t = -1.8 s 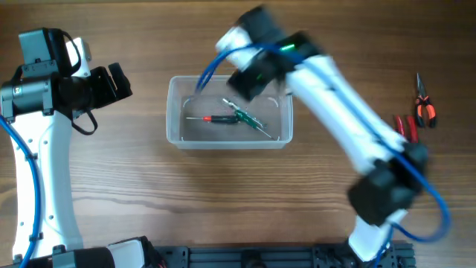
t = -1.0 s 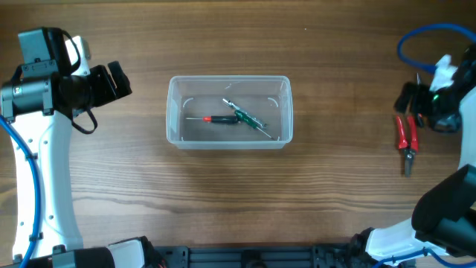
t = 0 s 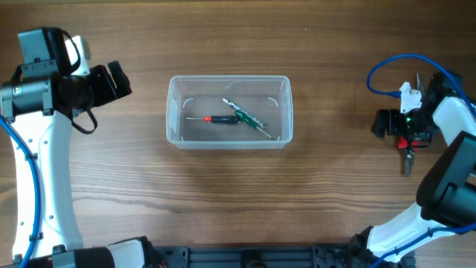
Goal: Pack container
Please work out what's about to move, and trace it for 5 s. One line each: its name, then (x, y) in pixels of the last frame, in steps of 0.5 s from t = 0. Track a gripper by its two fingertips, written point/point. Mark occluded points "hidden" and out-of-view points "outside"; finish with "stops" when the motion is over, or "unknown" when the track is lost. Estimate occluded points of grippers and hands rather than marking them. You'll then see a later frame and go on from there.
red-handled snips: (407, 143) (408, 144) (402, 145) (397, 146) (382, 122) (320, 92) (237, 106) (235, 121) stops
robot's right gripper: (373, 130)/(405, 134) (380, 134)/(402, 137) (387, 135)/(394, 136) (389, 135)/(392, 136) (382, 127)/(385, 128) (297, 58)/(300, 57) (221, 103)/(221, 100) (224, 128)/(226, 113) (251, 73)/(277, 39) (423, 59)/(469, 65) (406, 88)/(443, 94)

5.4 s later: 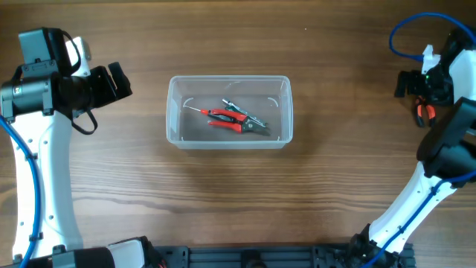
orange and black needle-nose pliers: (424, 103) (421, 102) (418, 101) (415, 100) (413, 99) hidden hidden hidden hidden (244, 107) (244, 107)
robot's left gripper: (90, 98)/(128, 82) (90, 98)/(128, 82) (90, 98)/(128, 82) (91, 98)/(129, 82) (91, 98)/(129, 82) (90, 98)/(128, 82) (48, 122)/(81, 95) (58, 116)/(93, 92) (68, 111)/(104, 91) (75, 108)/(113, 91) (106, 29)/(149, 29)
robot's right gripper: (396, 96)/(431, 102) (390, 100)/(422, 106) (401, 102)/(413, 104) (405, 102)/(409, 103) (405, 102)/(408, 103) (365, 43)/(369, 42) (249, 83)/(251, 79) (236, 115)/(237, 112) (234, 118)/(238, 111) (231, 99)/(238, 89) outside

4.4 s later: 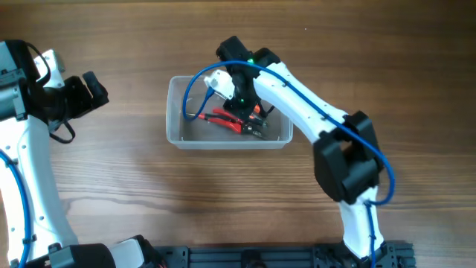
robot's left gripper: (69, 111)/(106, 92) (109, 51)/(151, 50) (110, 32)/(154, 34) (110, 97)/(156, 100) (115, 131)/(158, 134) (118, 139)/(160, 141) (124, 160)/(164, 163) stops
robot's right gripper: (234, 114)/(240, 106) outside outside (371, 83)/(417, 78) (353, 134)/(395, 131) (350, 138)/(390, 135) (359, 134)/(405, 131) (356, 154)/(407, 147) (354, 130)/(403, 127) (354, 135)/(396, 137) (356, 134)/(398, 138)

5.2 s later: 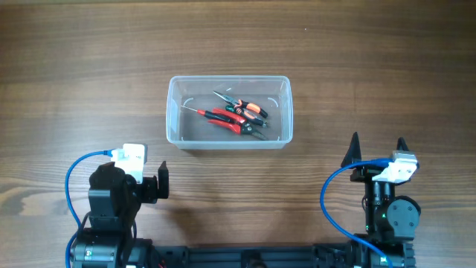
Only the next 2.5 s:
robot's left gripper: (124, 161)/(164, 163) (128, 162)/(167, 165) (116, 148)/(162, 154) (134, 140)/(173, 146) stops

